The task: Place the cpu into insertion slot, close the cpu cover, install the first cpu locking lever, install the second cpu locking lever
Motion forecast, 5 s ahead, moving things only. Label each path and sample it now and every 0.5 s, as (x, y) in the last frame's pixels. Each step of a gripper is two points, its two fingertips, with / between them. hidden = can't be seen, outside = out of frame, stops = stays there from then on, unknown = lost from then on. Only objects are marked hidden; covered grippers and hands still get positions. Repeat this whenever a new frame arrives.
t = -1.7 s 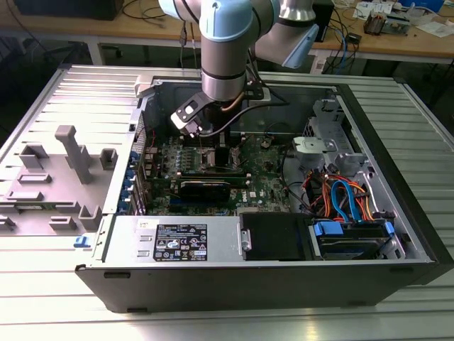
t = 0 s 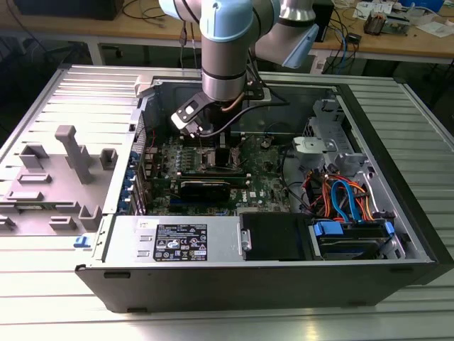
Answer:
gripper: (221, 167)/(220, 152) (221, 167)/(220, 151) (221, 166)/(220, 149) (221, 161)/(220, 148) (221, 157)/(220, 152) (221, 155)/(221, 155) stops

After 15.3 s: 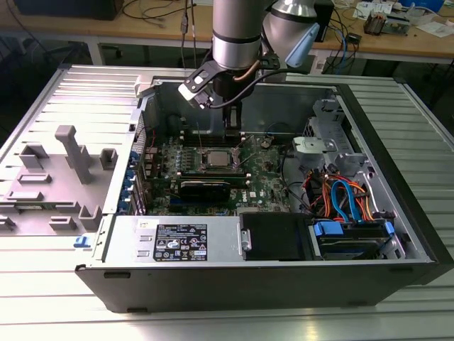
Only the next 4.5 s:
gripper: (229, 141)/(229, 141) (230, 139)/(230, 139) (234, 139)/(234, 139) (239, 139)/(239, 138) (241, 137)/(241, 136) (249, 137)/(249, 137) (252, 137)/(252, 137) (252, 137)/(252, 137) (256, 137)/(256, 137) (262, 137)/(262, 137)

